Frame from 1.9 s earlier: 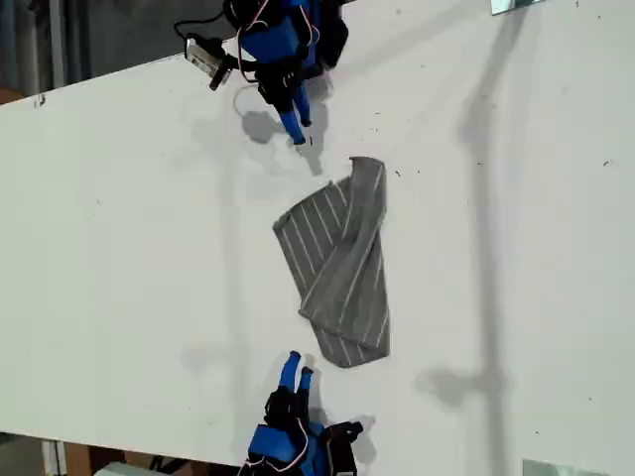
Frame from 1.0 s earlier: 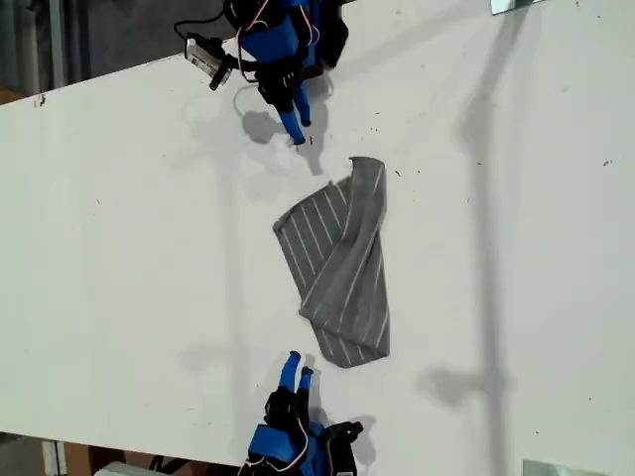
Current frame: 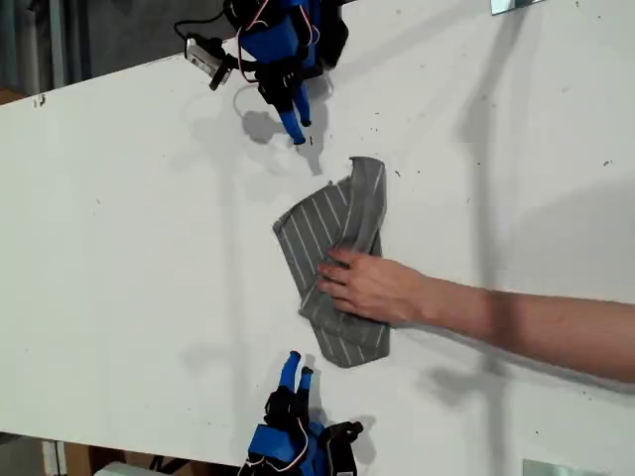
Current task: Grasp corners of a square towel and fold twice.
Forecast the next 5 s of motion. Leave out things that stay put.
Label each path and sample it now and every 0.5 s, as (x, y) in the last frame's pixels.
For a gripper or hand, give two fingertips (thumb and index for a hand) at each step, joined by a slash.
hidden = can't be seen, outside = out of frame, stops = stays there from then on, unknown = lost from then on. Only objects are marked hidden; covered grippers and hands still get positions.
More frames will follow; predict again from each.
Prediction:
grey striped towel: (339, 262) (419, 264) (469, 268) (477, 275) (484, 282) (465, 279) (421, 267) (358, 251) stops
human hand: (346, 265)/(330, 253) (455, 234)/(425, 242) (519, 231)/(485, 248) (518, 270)/(491, 278) (516, 310)/(497, 307) (478, 279)/(446, 283) (413, 226)/(365, 242) (351, 207)/(305, 230) outside outside outside
robot's right gripper: (305, 126)/(311, 111) (305, 126)/(311, 111) (305, 126)/(311, 111) (305, 126)/(311, 111) (305, 126)/(311, 111) (305, 126)/(311, 111) (305, 126)/(311, 111) (305, 126)/(311, 111) (305, 126)/(311, 111) (303, 126)/(309, 112) (290, 127)/(301, 108)

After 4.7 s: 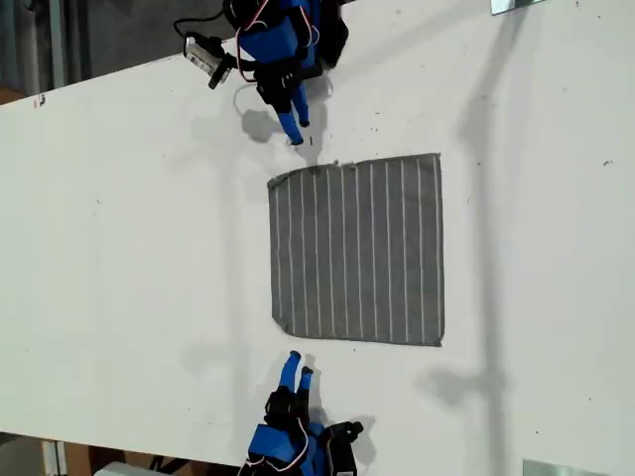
robot's left gripper: (311, 370)/(305, 358) (309, 370)/(302, 358) (301, 361)/(298, 351) (310, 361)/(307, 353) (324, 369)/(324, 354) (368, 376)/(372, 358) (385, 373)/(389, 355) (389, 370)/(393, 352) (395, 365)/(400, 347) (409, 350)/(416, 332) (438, 349)/(446, 333)
robot's right gripper: (303, 126)/(309, 112) (293, 127)/(305, 105) (323, 134)/(328, 113) (338, 157)/(326, 121) (366, 137)/(351, 98) (409, 134)/(392, 101) (423, 155)/(408, 132) (426, 174)/(414, 159) (423, 180)/(423, 180) stops

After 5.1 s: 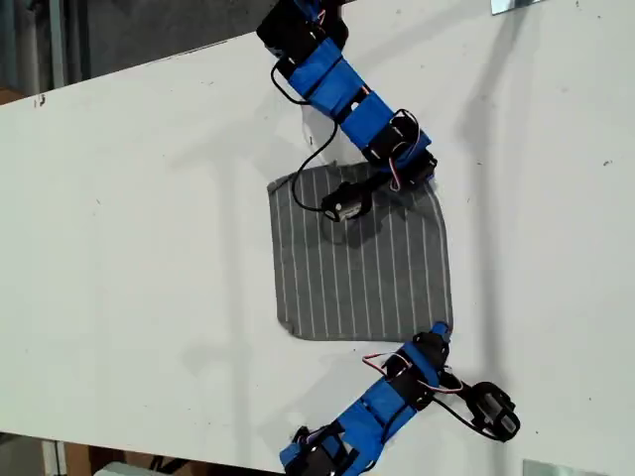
grey striped towel: (360, 252) (352, 253) (343, 254) (328, 254) (314, 255) (305, 255) stops
robot's left gripper: (442, 346)/(451, 330) (444, 333)/(444, 333) (418, 339)/(418, 339) (394, 342)/(394, 342) (320, 325)/(320, 325) (277, 337)/(277, 337) (274, 336)/(274, 336) (308, 339)/(308, 339) (320, 339)/(320, 338) (321, 338)/(323, 322) (319, 347)/(320, 331)
robot's right gripper: (423, 180)/(423, 180) (421, 177)/(421, 177) (406, 166)/(405, 166) (387, 158)/(387, 157) (316, 182)/(316, 181) (279, 178)/(279, 178) (278, 181)/(278, 181) (307, 170)/(307, 170) (324, 172)/(324, 171) (315, 165)/(310, 145) (303, 158)/(297, 131)

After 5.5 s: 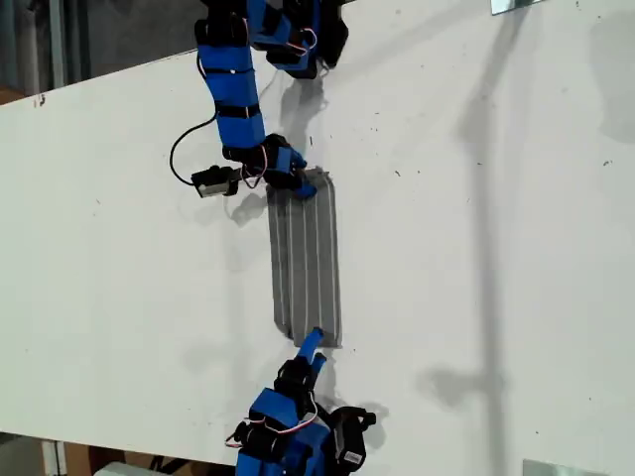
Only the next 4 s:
grey striped towel: (305, 258) (295, 224) (285, 190) (279, 201) (282, 216) stops
robot's left gripper: (321, 347)/(321, 331) (323, 347)/(323, 331) (325, 346)/(325, 330) (326, 343)/(327, 327) (327, 343)/(328, 327) (329, 345)/(329, 328) (326, 346)/(326, 330) (311, 370)/(307, 359) (319, 366)/(315, 354)
robot's right gripper: (300, 173)/(296, 155) (295, 153)/(294, 153) (280, 117)/(280, 116) (259, 157)/(259, 156) (274, 222)/(274, 221) (288, 239)/(281, 228) (241, 188)/(240, 167) (312, 139)/(314, 124) (340, 120)/(341, 100)

